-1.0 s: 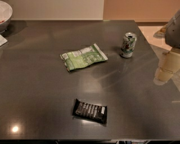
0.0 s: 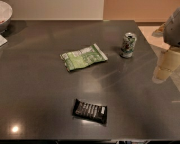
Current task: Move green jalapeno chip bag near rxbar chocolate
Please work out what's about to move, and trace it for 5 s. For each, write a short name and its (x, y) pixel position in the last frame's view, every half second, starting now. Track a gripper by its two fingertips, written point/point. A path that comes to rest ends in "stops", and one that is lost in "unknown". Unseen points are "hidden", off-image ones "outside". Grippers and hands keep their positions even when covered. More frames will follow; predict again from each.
robot gripper with tan fingers: (153, 35)/(157, 82) (134, 31)/(138, 72) (117, 28)/(122, 64) (104, 28)/(111, 61) (94, 32)/(103, 61) (88, 37)/(97, 63) (84, 40)/(93, 65) (84, 46)/(92, 66) (84, 50)/(92, 67) (87, 53)/(91, 62) (90, 53)/(92, 58)

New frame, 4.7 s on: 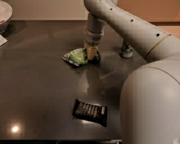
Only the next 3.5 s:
green jalapeno chip bag: (82, 57) (85, 55) (89, 57) (94, 64) (97, 76) (99, 84) (100, 93) (102, 99)
robot gripper with tan fingers: (88, 55)/(90, 59) (91, 53)/(93, 57) (97, 55)/(99, 60) (102, 61)/(105, 66) (105, 73)/(108, 78) (103, 72)/(113, 89) (100, 72)/(118, 99) (99, 72)/(121, 106)

